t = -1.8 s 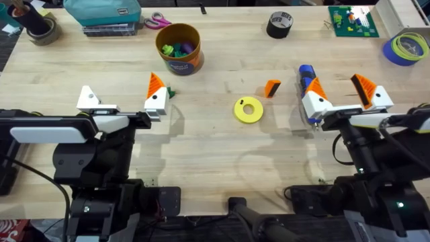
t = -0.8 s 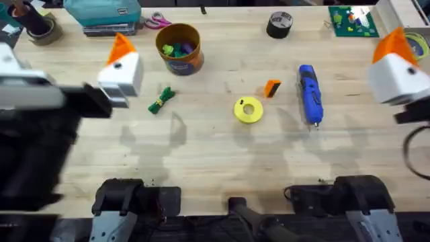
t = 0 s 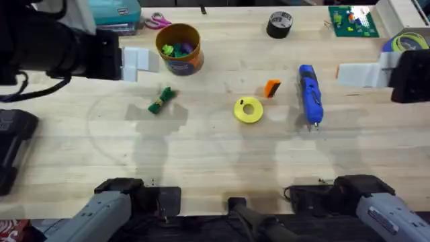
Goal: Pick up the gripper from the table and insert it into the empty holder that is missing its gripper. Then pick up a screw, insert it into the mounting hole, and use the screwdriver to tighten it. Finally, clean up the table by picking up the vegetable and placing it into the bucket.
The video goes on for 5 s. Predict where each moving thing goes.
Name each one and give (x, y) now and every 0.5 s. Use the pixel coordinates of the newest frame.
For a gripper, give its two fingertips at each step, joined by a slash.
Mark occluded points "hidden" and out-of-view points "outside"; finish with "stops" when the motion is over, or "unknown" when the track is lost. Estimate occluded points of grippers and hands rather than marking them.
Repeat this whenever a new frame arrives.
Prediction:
left gripper: (145, 65)/(159, 63) (145, 69)/(160, 72) (146, 76)/(161, 83) (150, 91)/(166, 102) (152, 92)/(170, 107) (155, 94)/(168, 106) (158, 96)/(164, 103) (148, 68)/(153, 74) (138, 54)/(144, 58) (138, 50)/(150, 54) (140, 47)/(159, 52)

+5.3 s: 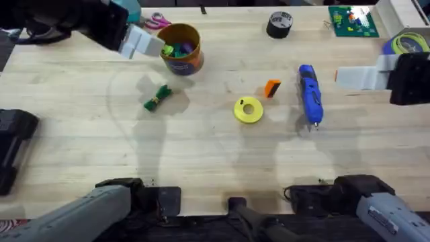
left gripper: (142, 45)/(165, 51) (147, 24)/(170, 24) (142, 10)/(167, 6) (123, 22)/(169, 25) (103, 33)/(171, 43) (91, 45)/(173, 57) (101, 57)/(179, 68) (125, 67)/(194, 86) (138, 73)/(202, 95) (173, 93)/(220, 135) (176, 96)/(221, 141)

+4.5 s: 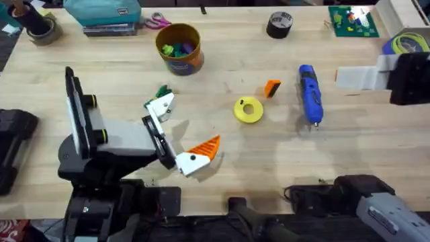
left gripper: (173, 93)/(220, 135) (176, 96)/(221, 141) (179, 98)/(222, 146) stops
right gripper: (335, 75)/(370, 81) (335, 75)/(370, 81) (335, 75)/(370, 81) (335, 75)/(370, 81) (335, 75)/(370, 81) (332, 73)/(369, 79) (323, 68)/(366, 73) (298, 75)/(341, 77) (286, 78)/(328, 80) (273, 80)/(314, 79) (264, 80)/(302, 77)

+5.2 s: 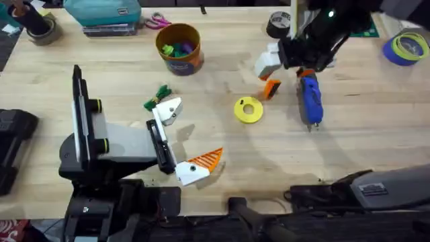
orange gripper fingertip piece: (272, 88) (272, 88) (272, 88) (272, 88) (277, 81) (287, 54) (263, 46) (230, 44) (231, 51) (228, 73) (223, 95)
right gripper: (262, 79)/(298, 76) (261, 89)/(293, 86) (267, 86)/(282, 87) (270, 85)/(277, 87) (275, 77)/(282, 79) (283, 51)/(290, 55) (258, 45)/(265, 49) (224, 44)/(231, 50) (225, 51)/(232, 56) (222, 73)/(228, 78) (217, 94)/(224, 99)

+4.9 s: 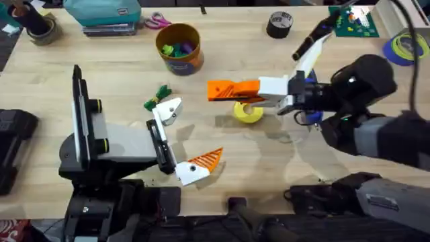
orange gripper fingertip piece: (225, 91) (213, 111) (209, 117) (207, 119) (204, 121) (200, 120) (196, 117) (191, 114) stops
right gripper: (219, 90)/(226, 95) (208, 112)/(215, 115) (205, 118)/(211, 121) (203, 120)/(209, 123) (201, 123)/(207, 125) (197, 121)/(204, 124) (193, 118)/(200, 121) (189, 115)/(196, 118) stops

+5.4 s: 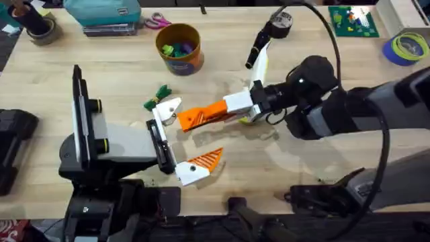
orange gripper fingertip piece: (193, 118) (193, 118) (192, 119) (192, 118) (191, 117) (191, 116) (187, 115) (181, 112) (178, 111) stops
right gripper: (191, 120)/(198, 122) (190, 120)/(197, 122) (189, 120)/(196, 123) (189, 119)/(196, 122) (189, 119)/(195, 121) (188, 117)/(195, 121) (184, 115)/(191, 118) (179, 112)/(185, 116) (176, 111)/(183, 114) stops

